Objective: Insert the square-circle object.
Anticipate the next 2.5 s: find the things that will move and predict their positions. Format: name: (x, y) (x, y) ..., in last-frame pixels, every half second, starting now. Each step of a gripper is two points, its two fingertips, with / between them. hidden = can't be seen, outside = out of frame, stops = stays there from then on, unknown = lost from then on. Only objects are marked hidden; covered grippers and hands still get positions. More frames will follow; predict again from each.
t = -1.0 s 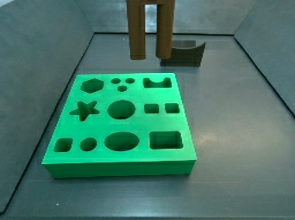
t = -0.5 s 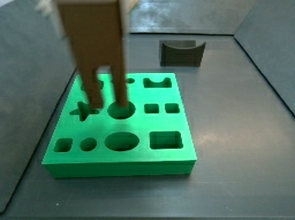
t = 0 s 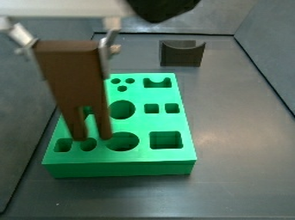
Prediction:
brown square-circle peg: (75, 86) (50, 96) (60, 105) (61, 110) (57, 114) (49, 117)
green shape board: (121, 125) (121, 125) (122, 125) (121, 124) (118, 125) (111, 126)
robot gripper: (45, 79)/(106, 78) (15, 90)/(82, 90) (31, 103)/(90, 103) (35, 109)/(91, 109) (32, 113)/(87, 113) (22, 117)/(78, 118)

